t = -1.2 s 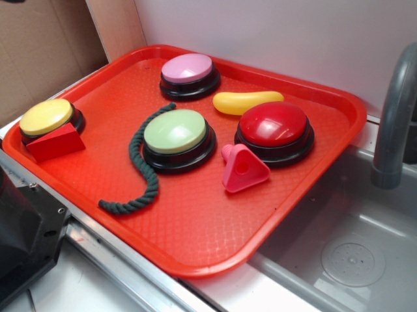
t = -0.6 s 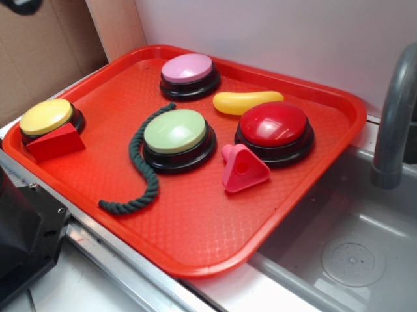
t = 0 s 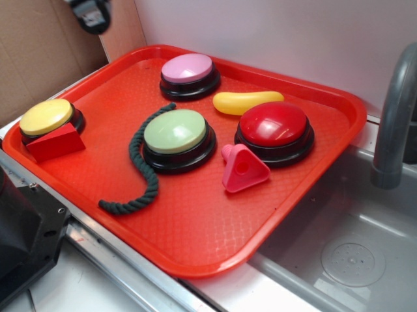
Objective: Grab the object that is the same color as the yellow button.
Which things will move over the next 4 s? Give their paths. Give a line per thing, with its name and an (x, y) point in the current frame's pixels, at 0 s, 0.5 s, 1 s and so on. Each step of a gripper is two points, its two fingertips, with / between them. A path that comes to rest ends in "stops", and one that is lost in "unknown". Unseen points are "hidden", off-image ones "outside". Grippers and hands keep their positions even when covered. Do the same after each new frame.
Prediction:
yellow toy banana: (248, 103) (248, 103) (248, 103) (248, 103) (250, 101) (252, 98) (228, 78) (159, 39) (108, 38)
robot's right gripper: outside/(115, 17) (193, 32)/(180, 59) (240, 61)/(222, 88) (247, 77)/(231, 102) (247, 90)/(236, 108) (256, 93)/(247, 108) (231, 77)/(226, 92) (152, 36)/(160, 50) (93, 42)/(110, 52)

